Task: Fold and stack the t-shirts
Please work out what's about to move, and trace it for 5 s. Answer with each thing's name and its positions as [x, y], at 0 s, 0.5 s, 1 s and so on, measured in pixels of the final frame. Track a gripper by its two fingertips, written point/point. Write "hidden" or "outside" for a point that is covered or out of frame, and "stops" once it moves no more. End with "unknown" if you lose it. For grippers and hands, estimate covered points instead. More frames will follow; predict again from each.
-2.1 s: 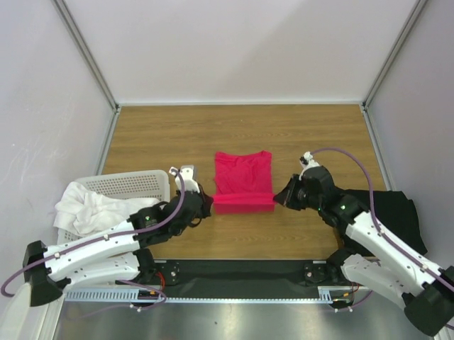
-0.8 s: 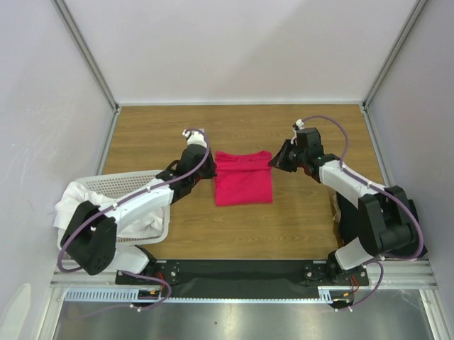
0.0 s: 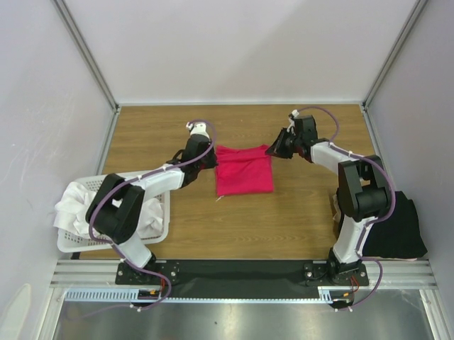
red t-shirt: [244, 171] [246, 162] [247, 162] [243, 157] stops
robot's left gripper: [215, 157]/[215, 157] [214, 146]/[214, 146] [218, 142]/[218, 142] [211, 139]/[213, 139] [203, 124]/[218, 121] [226, 130]/[231, 128] [222, 134]/[225, 132] [217, 130]/[223, 125] [197, 118]/[215, 113] [205, 152]/[223, 147] [204, 153]/[223, 148]
robot's right gripper: [267, 152]/[267, 152] [273, 141]/[273, 141] [271, 139]/[271, 139] [262, 131]/[266, 133] [259, 119]/[271, 123] [253, 129]/[254, 129] [252, 126]/[254, 126] [252, 123]/[256, 124] [268, 116]/[284, 120] [267, 143]/[282, 147] [260, 146]/[276, 148]

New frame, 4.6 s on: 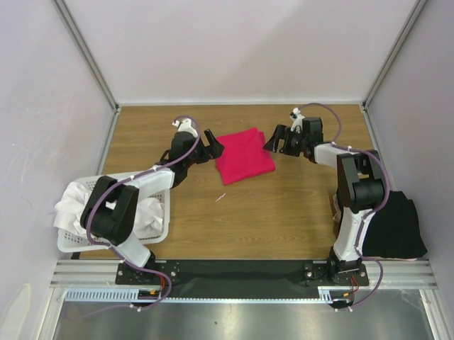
red t-shirt: [243, 155] [243, 155] [243, 155] [244, 161] [259, 179] [296, 198] [343, 206] [359, 214] [372, 212] [374, 216] [374, 219]
robot's left gripper: [204, 152]/[223, 147] [204, 153]/[223, 149] [204, 153]/[223, 149] [200, 153]/[220, 150] [187, 149]/[208, 147] [179, 146]/[200, 142] [177, 148]/[198, 144] [176, 152]/[196, 147] [176, 146]/[195, 139] [168, 146]/[186, 138] [162, 142]/[180, 134]
robot's right gripper: [264, 147]/[279, 151] [260, 145]/[275, 147] [256, 147]/[267, 147] [260, 152]/[260, 152] [275, 179]/[275, 179] [314, 183]/[314, 183] [350, 190]/[350, 190] [376, 201]/[376, 201] [394, 198]/[394, 198] [398, 203]/[398, 203] [394, 203]/[421, 191]

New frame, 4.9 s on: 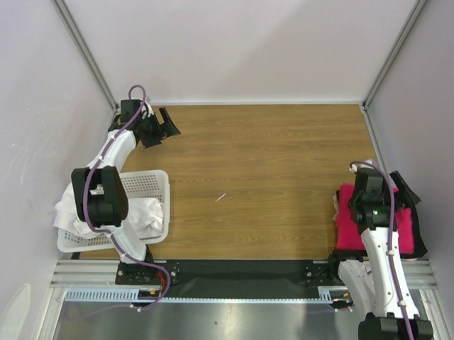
robot's left gripper: [162, 142]/[180, 133] [163, 143]/[180, 134] [165, 141]/[182, 133] [164, 140]/[182, 133] [166, 139]/[184, 132] [166, 132]/[185, 125] [170, 131]/[188, 125] [170, 131]/[188, 125] [170, 131]/[189, 125] [167, 123]/[186, 117] [141, 103]/[166, 103]
robot's right gripper: [393, 209]/[418, 199] [377, 180]/[408, 174] [378, 188]/[406, 193] [377, 215]/[403, 218] [387, 220]/[412, 222] [385, 232]/[401, 233] [397, 232]/[397, 232] [408, 227]/[408, 227] [403, 224]/[423, 222] [388, 167]/[423, 166] [365, 127]/[392, 135]

